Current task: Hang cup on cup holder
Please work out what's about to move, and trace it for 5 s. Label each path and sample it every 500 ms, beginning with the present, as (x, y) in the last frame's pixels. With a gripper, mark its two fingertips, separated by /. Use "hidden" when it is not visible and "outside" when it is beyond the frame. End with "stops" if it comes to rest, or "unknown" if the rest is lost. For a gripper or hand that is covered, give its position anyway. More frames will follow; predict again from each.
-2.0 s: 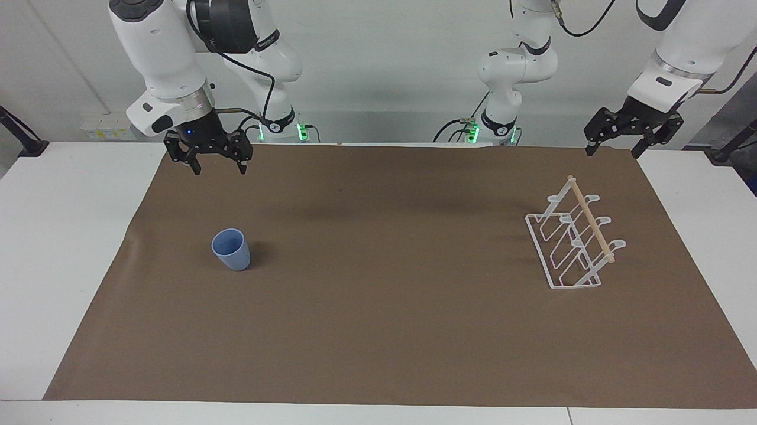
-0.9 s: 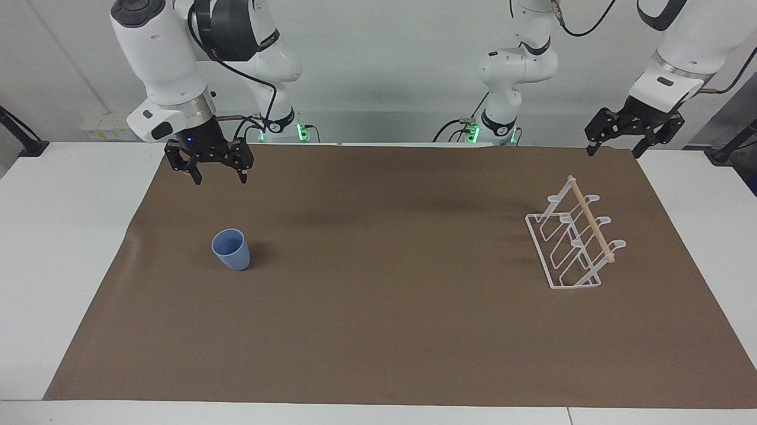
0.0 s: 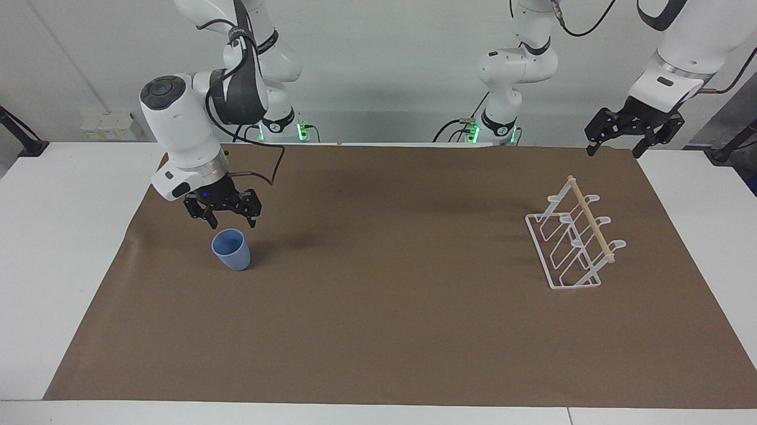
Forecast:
blue cup: (232, 249) (232, 249) (232, 249) (232, 249) (232, 249) (232, 251) (231, 252) (225, 245) (220, 224) (221, 191) (243, 176)
robot's left gripper: (594, 153)/(637, 155) (594, 153)/(637, 155) (592, 153)/(635, 155) (601, 151)/(643, 152) (597, 151)/(639, 152) (576, 152)/(618, 155) stops
robot's right gripper: (217, 227)/(252, 226) (227, 241)/(259, 240) (232, 245)/(262, 244) (236, 246)/(263, 245) (243, 248)/(254, 247) (244, 247)/(246, 247) (243, 248)/(245, 248) (237, 240)/(239, 240) (232, 219)/(234, 219) (235, 183)/(237, 183) (255, 167)/(257, 167)

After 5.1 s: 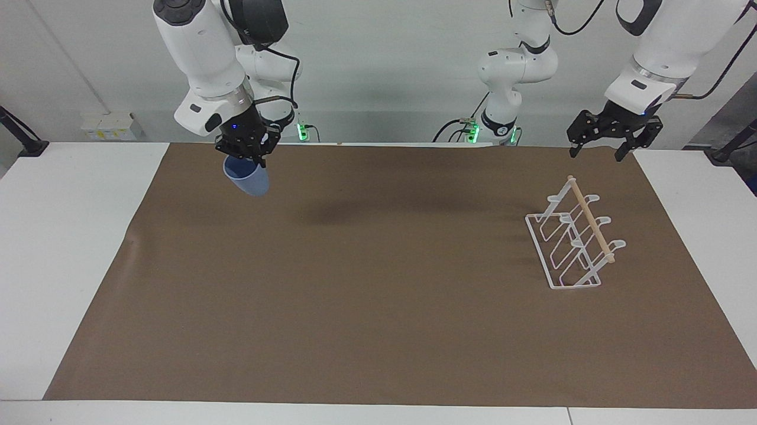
blue cup: (246, 175) (290, 166) (355, 155) (400, 140) (432, 131) (444, 130) (453, 132) (456, 133) (455, 134) (455, 135) (462, 137)
robot's left gripper: (576, 155)/(619, 159) (571, 155)/(614, 162) (547, 150)/(589, 165) (539, 142)/(570, 170) (523, 138)/(544, 169) (491, 135)/(508, 165) (470, 126)/(480, 156) (470, 126)/(479, 155) (457, 124)/(466, 153) (452, 129)/(458, 153) (457, 132)/(465, 156)
robot's right gripper: (259, 166)/(261, 166) (301, 155)/(303, 155) (361, 144)/(363, 144) (400, 135)/(401, 135) (428, 128)/(429, 128) (451, 124)/(452, 125) (454, 129)/(456, 129) stops

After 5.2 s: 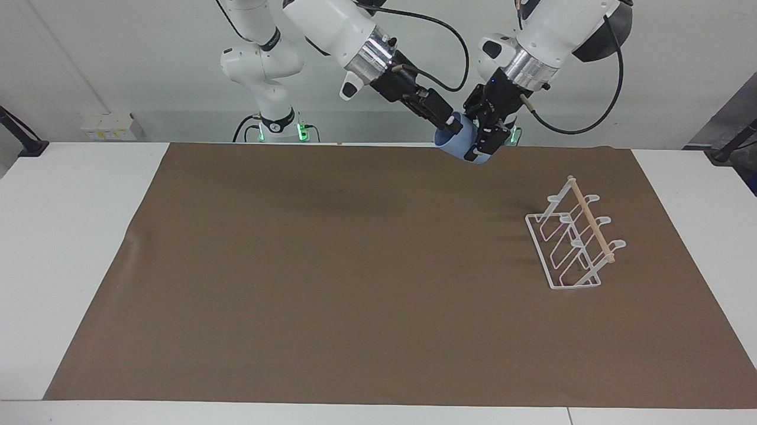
blue cup: (465, 138) (504, 154) (556, 168) (596, 185) (603, 213) (604, 226) (604, 231) (579, 247) (565, 254) stops
robot's left gripper: (461, 134)/(469, 158) (501, 151)/(510, 173) (567, 157)/(580, 176) (596, 176)/(608, 198) (602, 207)/(611, 230) (605, 219)/(615, 242) (606, 223)/(617, 245) (603, 223)/(616, 248) (605, 216)/(621, 241) (569, 188)/(599, 208) (554, 174)/(594, 184)
robot's right gripper: (446, 127)/(460, 130) (443, 129)/(457, 132) (416, 150)/(438, 143) (379, 170)/(407, 160) (337, 171)/(366, 161) (291, 164)/(322, 157) (251, 165)/(284, 162) (235, 171)/(267, 169) (230, 176)/(262, 175) (229, 178)/(263, 177) (229, 176)/(268, 174)

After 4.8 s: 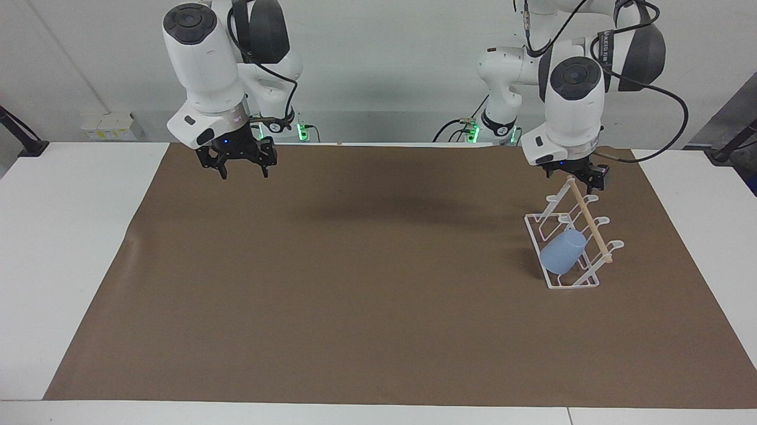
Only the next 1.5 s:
robot's left gripper: (554, 177)/(591, 191) (552, 163)/(593, 169) (582, 151)/(627, 155) (600, 150)/(646, 154)

